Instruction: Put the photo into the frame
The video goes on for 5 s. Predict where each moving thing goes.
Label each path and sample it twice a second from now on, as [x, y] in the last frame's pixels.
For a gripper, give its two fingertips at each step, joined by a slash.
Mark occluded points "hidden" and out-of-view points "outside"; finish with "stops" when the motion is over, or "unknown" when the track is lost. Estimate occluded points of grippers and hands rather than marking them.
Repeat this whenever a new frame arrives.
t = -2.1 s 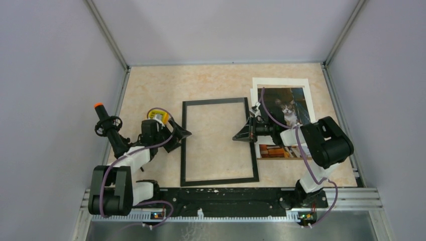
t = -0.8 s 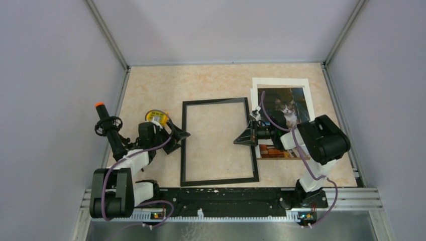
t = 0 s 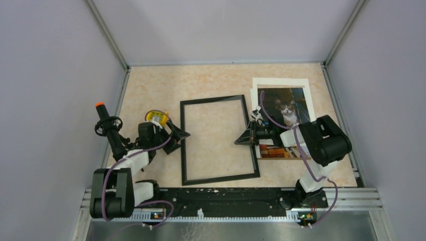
robot's left gripper: [181, 145]/[189, 134] [181, 145]/[189, 134] [181, 145]/[189, 134] [181, 145]/[189, 134] [180, 145]/[189, 135] [181, 144]/[190, 135] [179, 145]/[190, 137] [185, 147]/[197, 138] [180, 139]/[192, 129] [180, 139]/[191, 129] [181, 142]/[192, 132]
robot's right gripper: [235, 142]/[235, 142] [234, 140]/[234, 141] [231, 138]/[231, 138] [229, 138]/[229, 138] [230, 140]/[230, 140] [234, 136]/[240, 139] [240, 132]/[240, 132] [239, 130]/[239, 130] [238, 129]/[238, 129] [236, 126]/[236, 126] [235, 126]/[235, 126]

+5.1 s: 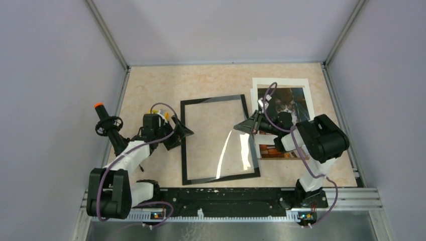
robot's left gripper: [181, 142]/[192, 132] [179, 137]/[190, 128] [167, 124]/[180, 116] [174, 134]/[187, 125] [176, 136]/[189, 127] stops
robot's right gripper: [233, 126]/[234, 126] [230, 120]/[230, 120] [219, 111]/[219, 111] [224, 125]/[224, 125] [232, 128]/[232, 128] [233, 128]/[233, 128] stops

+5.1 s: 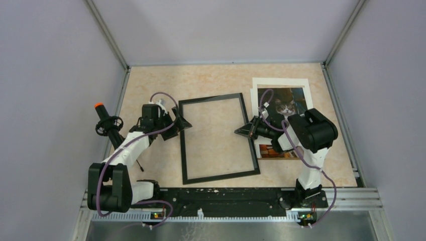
robot's left gripper: [178, 133]/[190, 125] [178, 135]/[191, 127] [179, 136]/[191, 127] [179, 136]/[191, 127] [179, 136]/[191, 127] [179, 135]/[191, 127] [194, 132]/[208, 129] [266, 124]/[278, 126] [274, 128]/[285, 127] stops
robot's right gripper: [235, 130]/[235, 130] [234, 132]/[234, 132] [234, 132]/[235, 133] [230, 130]/[238, 133] [230, 131]/[244, 134] [232, 132]/[249, 131] [274, 113]/[290, 119] [313, 117]/[326, 131] [316, 128]/[326, 142] [304, 126]/[310, 139] [306, 133]/[312, 149]

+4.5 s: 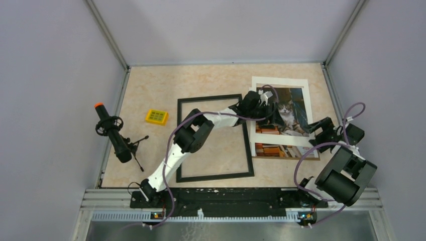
white mat border: [282, 111] [282, 111] [281, 111] [280, 111] [279, 111] [279, 111] [279, 111] [279, 111] [279, 111] [277, 111] [272, 110]
robot's left gripper: [275, 129]/[285, 126] [275, 129]/[285, 126] [278, 129]/[289, 130] [281, 136]/[291, 136] [279, 135]/[289, 135] stops
robot's right gripper: [303, 126]/[310, 140] [307, 133]/[312, 149] [309, 130]/[316, 145] [315, 133]/[322, 148] [312, 129]/[319, 143] [313, 131]/[319, 145] [306, 127]/[310, 139] [316, 132]/[322, 147] [308, 125]/[313, 138] [309, 132]/[314, 147] [302, 124]/[305, 137]

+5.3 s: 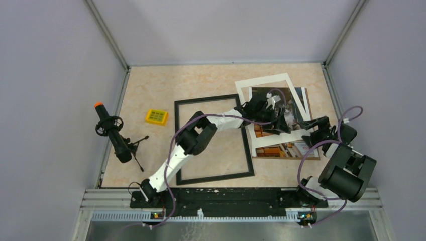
white mat border: [272, 109] [272, 109] [272, 108] [273, 108] [273, 108] [271, 111] [272, 115] [273, 117] [274, 118] [278, 108] [286, 80]
robot's left gripper: [279, 134]/[289, 132] [280, 131]/[292, 133] [247, 123]/[261, 123] [251, 123]/[265, 125] [254, 127]/[267, 130] [253, 127]/[266, 130] [253, 127]/[266, 129] [253, 127]/[265, 128] [253, 127]/[265, 128] [247, 122]/[261, 125] [194, 94]/[213, 96]
robot's right gripper: [299, 122]/[303, 135] [299, 115]/[309, 126] [286, 119]/[296, 128] [290, 99]/[304, 107] [291, 74]/[304, 79] [280, 82]/[289, 85] [275, 89]/[281, 95] [275, 94]/[279, 103] [286, 94]/[290, 101] [290, 99]/[290, 99] [269, 70]/[269, 70]

